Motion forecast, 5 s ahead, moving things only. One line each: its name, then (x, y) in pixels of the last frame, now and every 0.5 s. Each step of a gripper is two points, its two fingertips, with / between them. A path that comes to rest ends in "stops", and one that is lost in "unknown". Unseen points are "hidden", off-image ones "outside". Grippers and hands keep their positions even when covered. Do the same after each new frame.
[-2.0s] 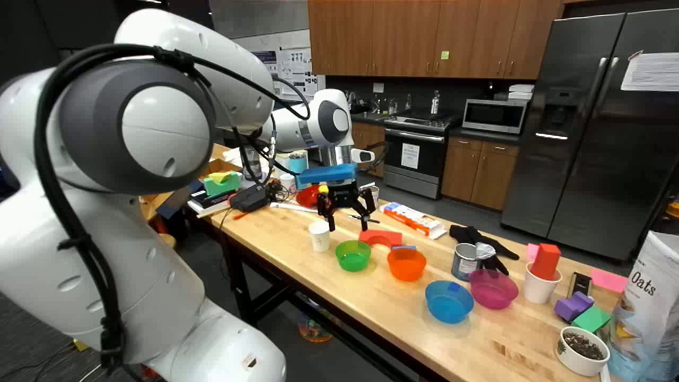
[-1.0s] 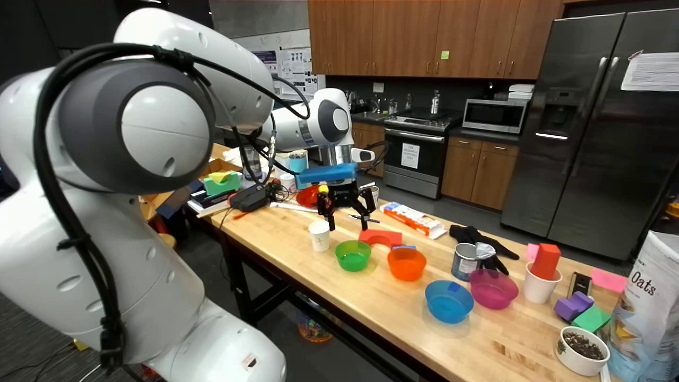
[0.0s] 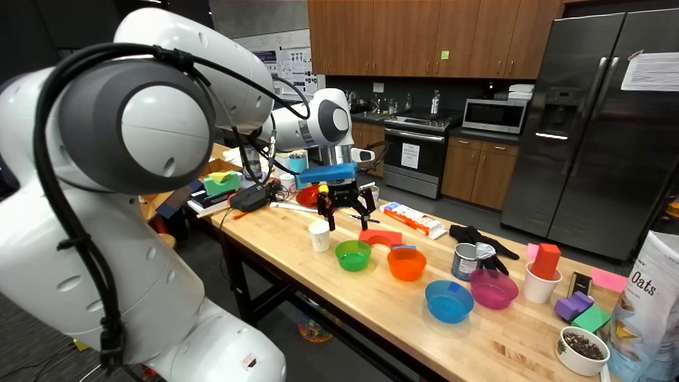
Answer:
gripper: (365, 231)/(335, 231) (365, 231)/(335, 231) (365, 231)/(335, 231) (365, 231)/(335, 231) (365, 231)/(335, 231) (365, 231)/(335, 231) (372, 222)/(341, 224) (402, 159)/(371, 169) (379, 165)/(353, 169) (353, 189)/(327, 186) (340, 201)/(315, 195)

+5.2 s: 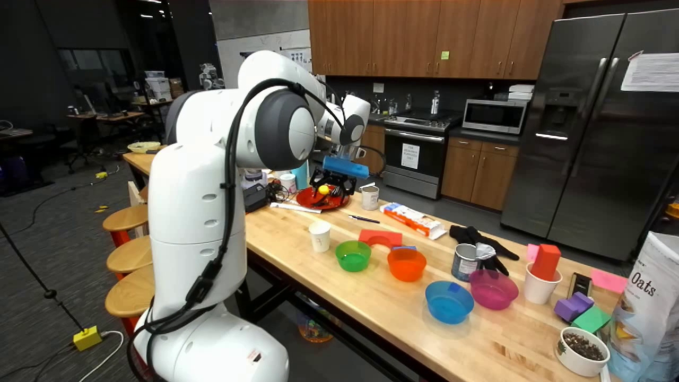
gripper: (340, 204)/(316, 198) (343, 209)/(320, 202) (335, 216)/(311, 206) (335, 217)/(311, 206) (342, 216)/(320, 205) (340, 218)/(318, 207) (341, 216)/(320, 206) (338, 218)/(317, 207) (329, 225)/(312, 209) (323, 227)/(310, 210) (322, 225)/(312, 207)

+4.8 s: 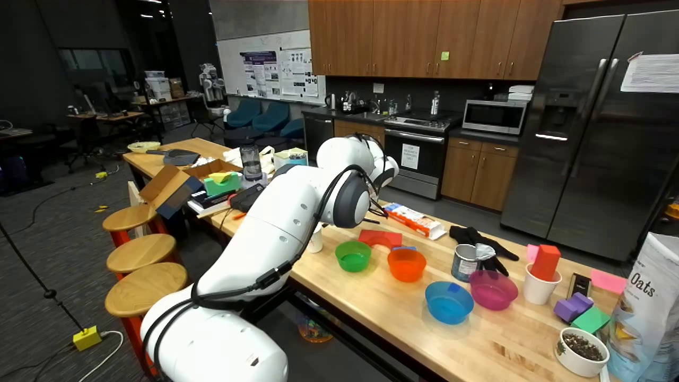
gripper: (322, 226)/(310, 208) (323, 223)/(316, 205) (323, 216)/(317, 199) (313, 216)/(308, 199) (311, 219)/(305, 202) (312, 220)/(305, 203) (320, 213)/(312, 197) (324, 204)/(320, 192) (326, 191)/(327, 186) (324, 188)/(327, 187) (326, 185)/(334, 190)

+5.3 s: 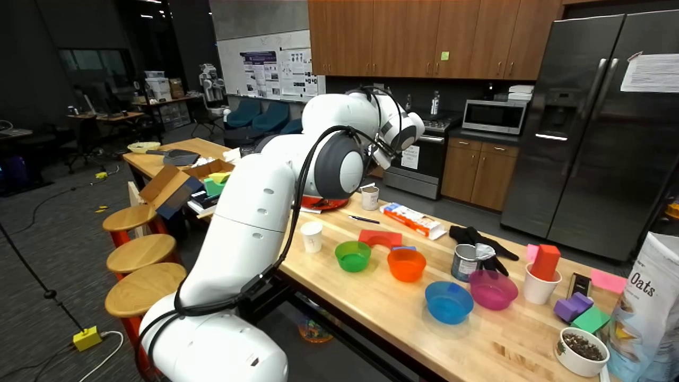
gripper: (328, 184)/(339, 191) (333, 181)/(349, 194) (335, 178)/(352, 195) (342, 190)/(359, 208) (365, 224)/(383, 245) (370, 238)/(388, 259) (371, 238)/(388, 259) (371, 238)/(388, 259) (371, 238)/(388, 259) (371, 238)/(388, 259) (386, 261)/(404, 284)

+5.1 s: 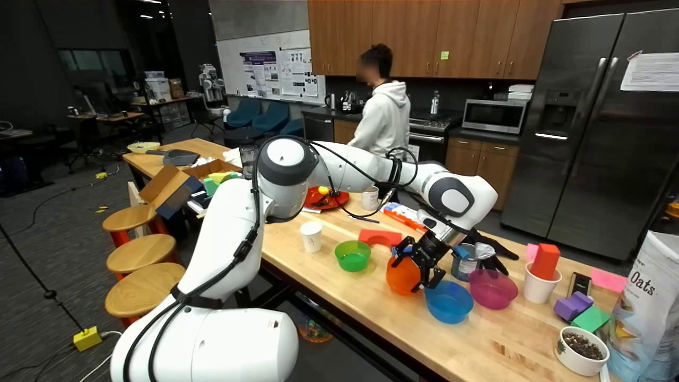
orange bowl: (404, 275) (406, 277) (409, 287) (411, 288) (411, 288) (410, 288) (410, 288) (409, 287) (408, 285) (418, 279) (428, 274)
gripper: (392, 267)/(411, 290) (395, 269)/(414, 292) (404, 267)/(424, 289) (413, 252)/(433, 272) (411, 270)/(431, 290) (409, 271)/(429, 291) (409, 281)/(428, 301) (411, 288)/(425, 303) (416, 296)/(418, 298) (424, 290)/(424, 291) (439, 275)/(440, 275)

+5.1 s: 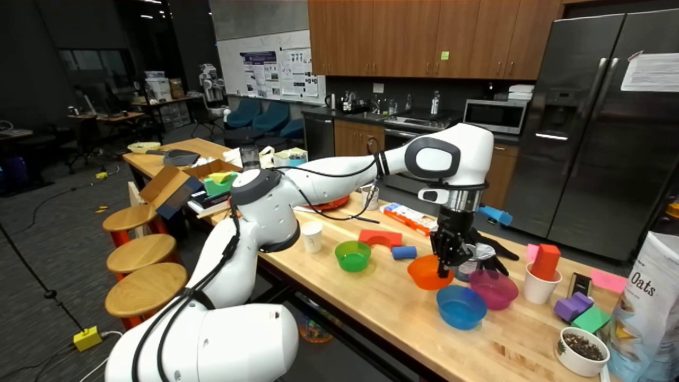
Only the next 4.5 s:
orange bowl: (431, 273) (439, 290) (447, 307) (454, 323) (455, 309) (455, 295) (448, 291) stops
blue bowl: (462, 307) (461, 306) (461, 306) (460, 306) (459, 306) (457, 306) (448, 296) stops
gripper: (441, 276)/(442, 277) (443, 301)/(443, 301) (450, 335)/(450, 337) (461, 335)/(462, 336) (479, 334)/(480, 335) (465, 306)/(466, 307) (453, 297)/(459, 305) (453, 288)/(470, 310) (452, 277)/(475, 304) (443, 283)/(462, 311)

